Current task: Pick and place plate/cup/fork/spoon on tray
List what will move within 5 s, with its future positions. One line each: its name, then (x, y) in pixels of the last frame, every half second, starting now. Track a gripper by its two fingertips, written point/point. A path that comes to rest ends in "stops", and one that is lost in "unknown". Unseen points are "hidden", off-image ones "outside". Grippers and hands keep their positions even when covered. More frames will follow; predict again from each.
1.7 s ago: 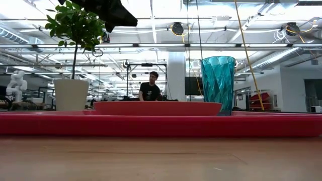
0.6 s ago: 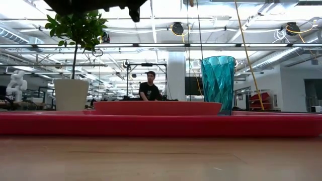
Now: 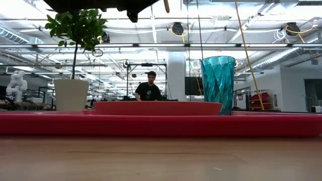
spoon with wooden handle: (166, 4) (161, 5) (157, 7) (157, 9) (156, 10) (156, 9) (155, 11) (148, 21) (137, 34) (135, 33) (130, 36)
teal plastic cup: (218, 86) (218, 86) (218, 86) (218, 86) (218, 86) (218, 86) (218, 86) (218, 86) (217, 85) (208, 86) (203, 86)
robot's left gripper: outside (162, 4)/outside (161, 5)/outside (160, 10)/(160, 7) (160, 11)/(160, 9) (160, 10)/(160, 9) (159, 18)/(159, 17) (151, 26)/(150, 24) (133, 40)/(133, 37) (130, 42)/(130, 39) (123, 46)/(123, 43)
robot's right gripper: outside outside outside outside outside outside outside (187, 16)/(196, 17) (217, 57)/(222, 61) (224, 33)/(225, 39) (223, 34)/(225, 40)

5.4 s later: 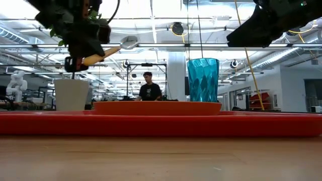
spoon with wooden handle: (111, 51) (92, 66) (73, 80) (56, 94) (50, 106) (51, 110) (53, 114) stops
robot's left gripper: (103, 58)/(103, 55) (91, 60)/(91, 58) (62, 87)/(63, 85) (37, 92)/(40, 90) (37, 112)/(42, 108) (31, 118)/(41, 111) (10, 98)/(30, 82) (97, 51)/(97, 34) (125, 5)/outside outside (125, 0)/outside
robot's right gripper: (226, 39)/(228, 45) (227, 37)/(228, 42) (227, 37)/(228, 41) (227, 38)/(228, 41) (227, 39)/(227, 41) (227, 38)/(227, 40) (227, 38)/(227, 41) (225, 35)/(227, 36) (215, 28)/(216, 30) (205, 38)/(204, 39) (215, 57)/(212, 58)

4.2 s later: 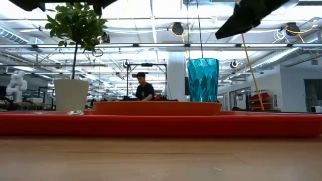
spoon with wooden handle: (53, 115) (53, 115) (53, 115) (53, 115) (54, 115) (58, 115) (61, 115) stops
teal plastic cup: (203, 86) (203, 86) (203, 86) (203, 86) (207, 87) (213, 87) (216, 84) (220, 83) (221, 84) (222, 87) (222, 87)
orange plate: (157, 110) (157, 110) (157, 110) (157, 110) (158, 110) (162, 110) (165, 110) stops
robot's left gripper: outside (127, 4)/(128, 1) outside (122, 2)/outside stops
robot's right gripper: (215, 35)/(216, 37) (212, 52)/(209, 53) (213, 57)/(210, 58) (210, 64)/(207, 65) (209, 65)/(209, 65) (218, 67)/(218, 67) (218, 61)/(218, 61) (221, 61)/(221, 61) (222, 62)/(222, 62) (225, 69)/(225, 70) (225, 69)/(223, 70)

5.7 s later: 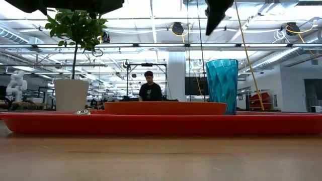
orange plate: (165, 110) (165, 110) (165, 110) (165, 110) (165, 110) (165, 110) (165, 110) (167, 110) (170, 110) (174, 110) (176, 110)
robot's right gripper: (208, 33)/(208, 36) (206, 35)/(202, 41) (220, 72)/(215, 77) (219, 79)/(214, 81) (222, 100)/(216, 101) (224, 101)/(218, 101) (222, 105)/(215, 104) (230, 122)/(223, 121) (222, 101)/(216, 101) (218, 97)/(213, 97) (225, 97)/(220, 98)

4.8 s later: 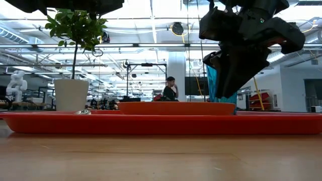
orange plate: (176, 110) (177, 110) (181, 110) (182, 110) (182, 110) (182, 110) (182, 110) (182, 110) (185, 110) stops
robot's right gripper: (222, 97)/(217, 98) (229, 106)/(223, 106) (234, 107)/(228, 108) (226, 93)/(219, 96) (202, 81)/(199, 82) (198, 95)/(198, 95) (197, 114)/(197, 114) (199, 117)/(199, 117) (203, 122)/(203, 122) (199, 119)/(199, 119) (189, 72)/(189, 72)

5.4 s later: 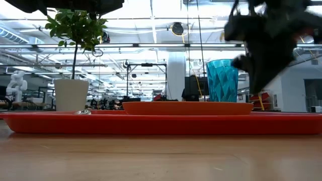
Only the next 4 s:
orange plate: (188, 110) (188, 110) (184, 110) (180, 110) stops
robot's left gripper: (123, 4)/outside (123, 4)/outside (123, 4)/outside (123, 4)/outside (123, 13)/(125, 10) (123, 10)/(125, 8) (123, 3)/outside (124, 10)/(125, 6) (124, 6)/(124, 1)
robot's right gripper: (250, 95)/(250, 95) (258, 113)/(258, 113) (244, 111)/(244, 111) (246, 111)/(246, 111) (291, 97)/(291, 97) outside outside outside outside

